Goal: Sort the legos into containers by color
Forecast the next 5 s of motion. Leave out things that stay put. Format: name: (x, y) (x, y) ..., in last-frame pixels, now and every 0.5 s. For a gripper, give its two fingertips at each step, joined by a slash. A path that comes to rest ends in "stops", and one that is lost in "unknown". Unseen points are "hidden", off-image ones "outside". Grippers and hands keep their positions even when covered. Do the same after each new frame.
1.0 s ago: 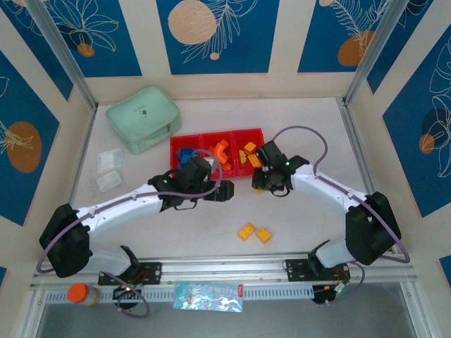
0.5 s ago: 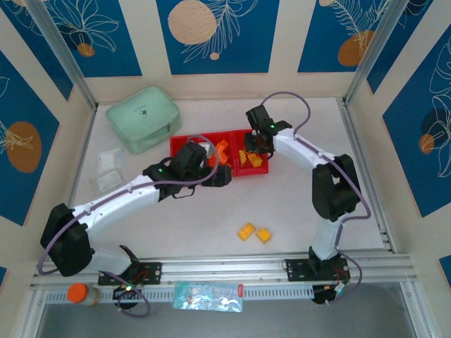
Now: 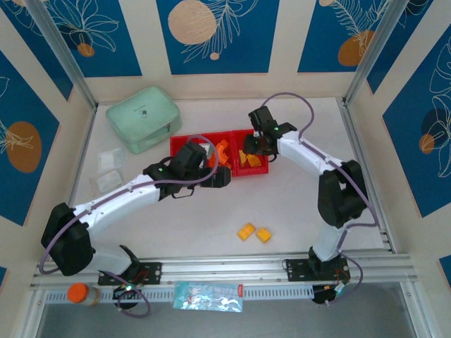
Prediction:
square yellow lego brick: (264, 235) (264, 235) (264, 235) (264, 235) hidden hidden hidden hidden (248, 140) stops
robot's left gripper: (203, 174)/(226, 175) (201, 190)/(224, 191) (200, 201)/(223, 200) (198, 200)/(221, 199) (198, 201)/(221, 199) (198, 192)/(222, 191) (194, 176)/(218, 174) (193, 174)/(217, 173) (194, 182)/(217, 181) (193, 198)/(216, 197) (189, 198)/(212, 196)
robot's right gripper: (249, 148)/(260, 148) (256, 184)/(272, 183) (256, 218)/(274, 217) (254, 236)/(269, 234) (260, 238)/(268, 236) (259, 201)/(267, 201) (250, 147)/(258, 148) (247, 141)/(260, 141) (247, 171)/(265, 170) (244, 213)/(265, 210) (239, 226)/(262, 225)

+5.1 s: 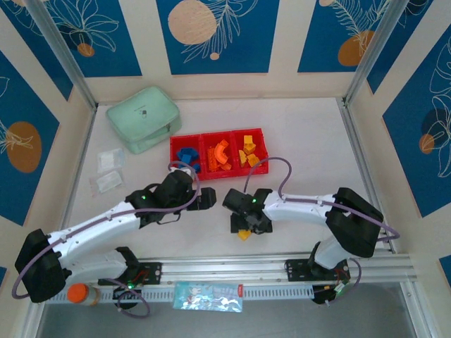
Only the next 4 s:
long yellow lego brick: (246, 231) hidden hidden hidden (243, 154) stops
robot's left gripper: (189, 198)/(212, 196) (189, 198)/(212, 196) (189, 198)/(212, 197) (190, 182)/(214, 181) (187, 177)/(211, 175) (180, 173)/(205, 172) (122, 169)/(149, 165) (128, 170)/(153, 170) (133, 160)/(157, 161)
robot's right gripper: (240, 227)/(262, 226) (251, 234)/(265, 233) (249, 224)/(257, 223) (249, 159)/(257, 159) (242, 142)/(255, 141) (251, 142)/(273, 142) (305, 164)/(329, 172) (288, 158)/(311, 159) (284, 158)/(306, 157)

